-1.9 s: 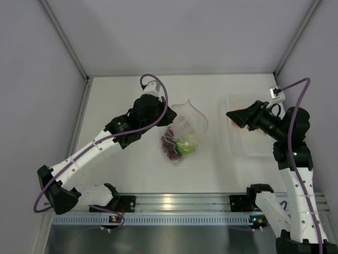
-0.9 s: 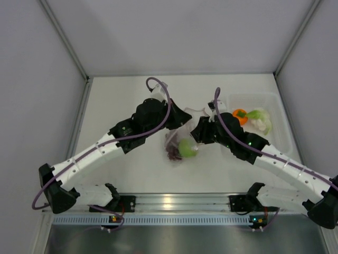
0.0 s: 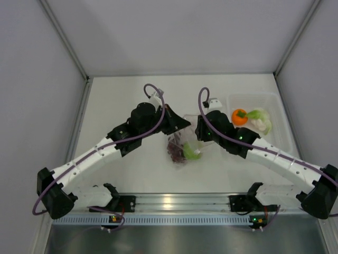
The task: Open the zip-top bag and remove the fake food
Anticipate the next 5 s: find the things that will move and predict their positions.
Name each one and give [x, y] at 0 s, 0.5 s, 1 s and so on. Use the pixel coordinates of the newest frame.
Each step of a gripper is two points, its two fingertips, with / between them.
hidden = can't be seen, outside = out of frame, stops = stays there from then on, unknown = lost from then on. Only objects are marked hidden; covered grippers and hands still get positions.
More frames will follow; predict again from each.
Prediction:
clear zip-top bag: [188, 138] [189, 143] [189, 148] [187, 150] [184, 150] [186, 150] [190, 150] [195, 149] [194, 149] [191, 151] [189, 149]
round green toy cabbage: [192, 150] [191, 153] [189, 156] [186, 159] [182, 159] [186, 156] [194, 149] [202, 143] [197, 145] [194, 147] hidden
dark red toy grapes: [176, 149] [175, 151] [174, 153] [170, 155] [167, 156] [171, 157] [180, 158] [189, 159] [189, 160] [181, 161] [181, 159]
robot's left gripper: [189, 123]/[190, 123] [187, 136]/[187, 136] [182, 141]/[182, 141] [180, 142]/[180, 142] [179, 142]/[179, 142] [179, 142]/[179, 142] [179, 143]/[180, 143] [180, 144]/[180, 144] [180, 143]/[180, 142] [184, 138]/[184, 138] [182, 138]/[182, 138]
robot's right gripper: [196, 131]/[201, 130] [190, 143]/[195, 142] [187, 151]/[196, 149] [181, 155]/[196, 152] [178, 155]/[190, 153] [183, 155]/[187, 154] [197, 151]/[201, 150] [204, 141]/[208, 141] [195, 143]/[199, 141] [186, 143]/[191, 141] [186, 134]/[191, 132]

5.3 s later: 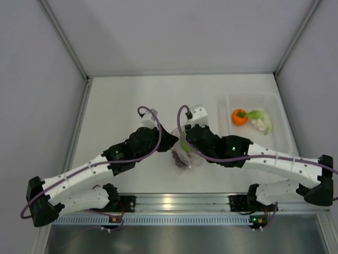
clear zip-top bag: [189, 148] [187, 145] [184, 143] [182, 143] [183, 144] [184, 145] [187, 143] [189, 141] [190, 141] [189, 142] [187, 146]
round green toy cabbage: [191, 141] [184, 145] [189, 138] [231, 120] [247, 135] [256, 140] [252, 138] hidden [255, 140] stops
dark red toy grapes: [181, 157] [182, 156] [182, 153] [182, 150] [182, 149] [183, 149] [182, 149] [181, 150] [181, 151] [180, 153] [179, 155]
robot's left gripper: [177, 138]/[177, 138] [176, 141]/[176, 141] [169, 138]/[169, 138] [165, 138]/[165, 138] [166, 140]/[166, 140] [169, 142]/[169, 142] [174, 135]/[174, 135] [182, 131]/[183, 131] [184, 128]/[184, 128] [185, 129]/[185, 129] [179, 132]/[179, 132]
robot's right gripper: [190, 135]/[195, 133] [190, 137]/[195, 134] [189, 135]/[193, 132] [244, 111]/[250, 111] [252, 129]/[257, 130] [244, 128]/[261, 133] [226, 122]/[232, 123] [195, 132]/[198, 130] [188, 129]/[190, 128] [185, 135]/[187, 135] [187, 144]/[188, 143]

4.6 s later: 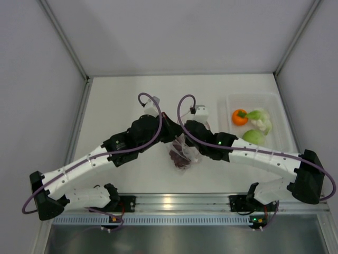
clear zip-top bag: [189, 143] [186, 147] [200, 143] [202, 148] [202, 151] [201, 153] [200, 154] [202, 153] [204, 152] [203, 150] [205, 147]
dark red toy grapes: [180, 153] [179, 156] [198, 151] [208, 156] [207, 158] [206, 159] [205, 158] [205, 152] [208, 149] [203, 150] [205, 147]
robot's left gripper: [185, 129]/[185, 129] [177, 133]/[177, 133] [182, 133]/[182, 133] [180, 138]/[181, 138] [182, 142]/[182, 142] [182, 145]/[182, 145] [182, 146]/[182, 145] [181, 144]/[181, 144] [184, 145]/[184, 145] [185, 141]/[185, 141] [193, 142]/[193, 142]
robot's right gripper: [184, 135]/[186, 135] [189, 141]/[190, 141] [215, 127]/[215, 127] [210, 146]/[211, 145] [203, 155]/[210, 153] [199, 160]/[210, 156] [203, 157]/[206, 156] [204, 152]/[207, 151] [205, 145]/[207, 144] [200, 144]/[202, 143] [199, 142]/[201, 142]

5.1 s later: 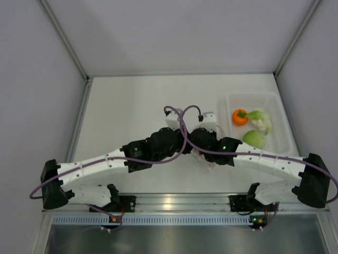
clear zip-top bag: [206, 147] [208, 147] [204, 148] [205, 144] [203, 144] [200, 143] [201, 142] [200, 146] [198, 149] [199, 146] [198, 146]
dark red toy grapes: [206, 147] [207, 145] [203, 149] [202, 147] hidden hidden hidden [197, 146] [195, 147] [196, 142] [196, 142]
robot's left gripper: [197, 141]/[197, 141] [189, 149]/[189, 149] [191, 148]/[192, 148] [194, 146]/[194, 146] [186, 150]/[186, 150] [190, 154]/[190, 154] [183, 153]/[183, 153] [183, 149]/[183, 149] [181, 145]/[181, 145] [188, 152]/[189, 152] [183, 149]/[183, 149]
robot's right gripper: [201, 140]/[204, 139] [211, 137]/[214, 137] [198, 147]/[201, 146] [199, 137]/[202, 137] [212, 135]/[215, 136] [196, 136]/[199, 136] [194, 133]/[197, 134] [197, 138]/[200, 138] [191, 145]/[193, 145] [191, 130]/[193, 130] [194, 133]/[196, 133]

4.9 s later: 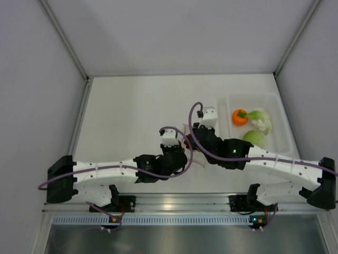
clear zip-top bag: [198, 146] [199, 146] [198, 146] [192, 144] [186, 143] [181, 142] [172, 137] [152, 122] [135, 114] [134, 104] [132, 105]
dark red toy grapes: [195, 142] [197, 141] [192, 133] [217, 115] [247, 109] [247, 125] [243, 125] stops
orange toy persimmon: [240, 117] [240, 117] [240, 117] hidden [240, 117] [240, 116] [242, 110] stops
robot's left gripper: [183, 149]/[183, 149] [181, 148]/[181, 148] [181, 147]/[181, 147] [176, 146]/[176, 146] [172, 144]/[172, 144] [168, 144]/[168, 144] [160, 139]/[160, 139] [144, 116]/[144, 116] [131, 98]/[131, 98] [142, 99]/[147, 100] [140, 89]/[159, 88]
robot's right gripper: [193, 134]/[196, 133] [198, 134]/[201, 133] [194, 126]/[197, 125] [219, 101]/[222, 101] [259, 98]/[262, 99] [252, 116]/[254, 117] [254, 112]/[265, 119] [249, 104]/[267, 111] [241, 117]/[260, 121] [241, 123]/[261, 126] [242, 123]/[263, 126]

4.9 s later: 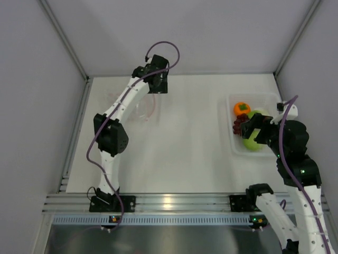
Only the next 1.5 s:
robot's left gripper: [141, 93]/[159, 92] [118, 100]/[139, 96] [95, 129]/[117, 125] [87, 140]/[109, 136]
robot's right gripper: [241, 123]/[262, 126] [246, 122]/[268, 126] [248, 123]/[271, 125] [257, 130]/[281, 131]

